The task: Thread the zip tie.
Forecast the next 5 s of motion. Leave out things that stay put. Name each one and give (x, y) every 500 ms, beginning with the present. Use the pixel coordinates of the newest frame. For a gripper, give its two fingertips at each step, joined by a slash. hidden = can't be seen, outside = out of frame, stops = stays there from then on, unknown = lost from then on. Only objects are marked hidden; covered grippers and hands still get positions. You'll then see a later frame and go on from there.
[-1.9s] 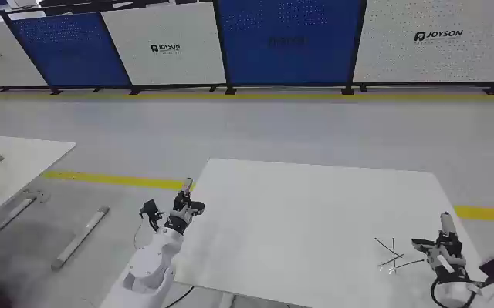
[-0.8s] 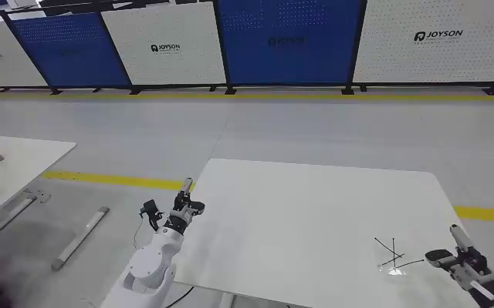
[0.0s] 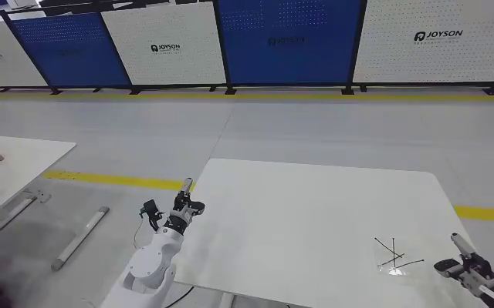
robot's right gripper: (455, 234)/(439, 262) (459, 235)/(442, 263) (436, 233)/(433, 265) (437, 241)/(430, 268) (436, 243)/(431, 270) (428, 247)/(426, 267) (421, 251)/(422, 264) (419, 252)/(420, 261) (423, 256)/(423, 256) (432, 256)/(432, 256) (434, 251)/(434, 252)

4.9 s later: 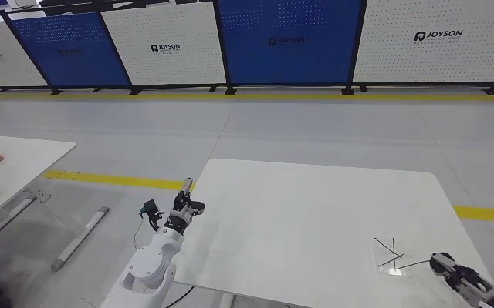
black zip tie: (416, 263) (415, 261) (411, 248) (406, 233) (393, 226) (382, 219) (382, 219) (366, 217) (361, 217) (357, 215) (353, 215)
robot's left gripper: (198, 202)/(189, 177) (198, 202)/(189, 177) (198, 202)/(189, 177) (198, 202)/(189, 177) (198, 202)/(189, 177) (198, 202)/(189, 177) (222, 208)/(222, 185) (222, 208)/(222, 185) (224, 209)/(226, 186) (243, 223)/(253, 205) (261, 230)/(264, 211)
robot's right gripper: (432, 254)/(432, 254) (436, 250)/(435, 251) (442, 242)/(442, 242) (427, 227)/(427, 227) (410, 217)/(410, 217) (402, 217)/(402, 217) (402, 217)/(402, 217) (385, 213)/(384, 213) (379, 213)/(379, 213) (377, 212)/(377, 212) (369, 213)/(369, 213)

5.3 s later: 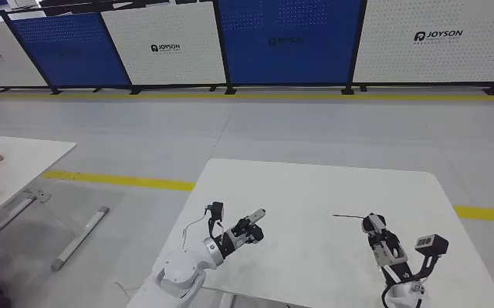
black zip tie: (350, 216) (331, 218) (329, 217) (312, 220) (308, 221) (303, 223) (299, 224) stops
robot's left gripper: (260, 228)/(264, 209) (272, 236)/(279, 220) (276, 236)/(281, 218) (276, 236)/(281, 218) (282, 239)/(287, 221) (289, 240)/(296, 222) (289, 240)/(296, 222) (290, 236)/(296, 217) (292, 234)/(297, 214) (293, 232)/(296, 212) (298, 228)/(300, 214)
robot's right gripper: (369, 213)/(369, 213) (348, 214)/(348, 215) (345, 213)/(345, 213) (323, 216)/(323, 216) (323, 216)/(323, 216) (320, 216)/(320, 217) (314, 218)/(314, 218) (314, 218)/(314, 218) (310, 219)/(310, 219) stops

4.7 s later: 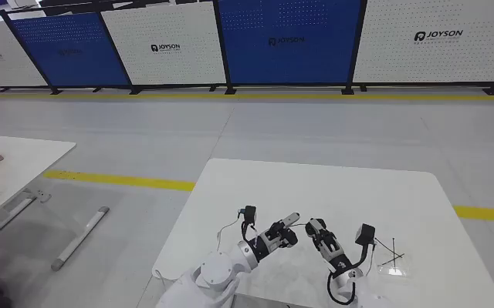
robot's left gripper: (293, 233)/(298, 212) (300, 223)/(300, 220) (301, 225)/(302, 215) (301, 220)/(302, 218) (301, 220)/(301, 220) (299, 225)/(301, 214) (301, 220)/(301, 219) (299, 219)/(299, 219) (297, 224)/(297, 224) stops
robot's right gripper: (310, 218)/(310, 219) (310, 218)/(310, 219) (310, 218)/(310, 219) (310, 218)/(310, 219) (310, 218)/(310, 219) (310, 218)/(310, 219) (310, 218)/(310, 219) (335, 213)/(327, 227) (361, 220)/(341, 236) (379, 224)/(352, 244) (382, 225)/(356, 247)

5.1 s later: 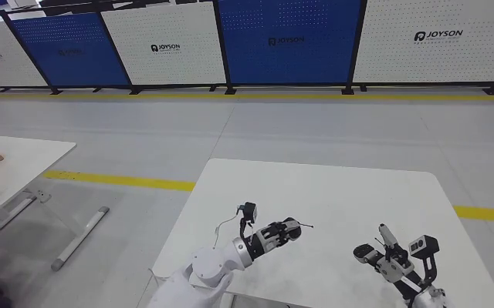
black zip tie: (296, 223) (297, 213) (293, 206) (292, 206) (304, 212) (306, 224) (310, 235) (297, 233) (300, 236) (298, 227) (301, 233)
robot's left gripper: (300, 221)/(300, 220) (301, 210)/(301, 209) (295, 202)/(295, 202) (295, 202)/(294, 202) (308, 206)/(308, 205) (312, 222)/(312, 222) (317, 232)/(317, 232) (303, 230)/(303, 230) (304, 240)/(305, 240) (304, 222)/(304, 222) (306, 226)/(305, 226)

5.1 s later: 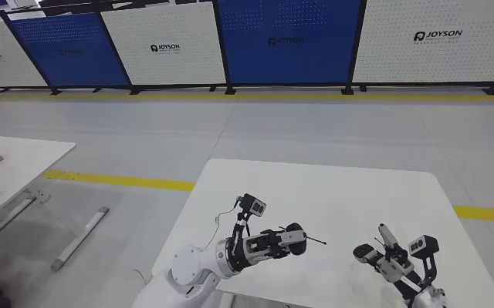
black zip tie: (303, 236) (305, 243) (309, 248) (314, 253) (316, 256) (316, 258) (318, 250) (314, 247) (314, 253) (318, 255) (322, 257)
robot's left gripper: (307, 232)/(307, 232) (309, 238)/(309, 238) (306, 248)/(305, 248) (321, 252)/(321, 252) (322, 253)/(322, 253) (322, 257)/(322, 257) (325, 247)/(325, 247) (318, 245)/(317, 245) (320, 248)/(320, 248) (328, 251)/(328, 251) (328, 255)/(328, 255)

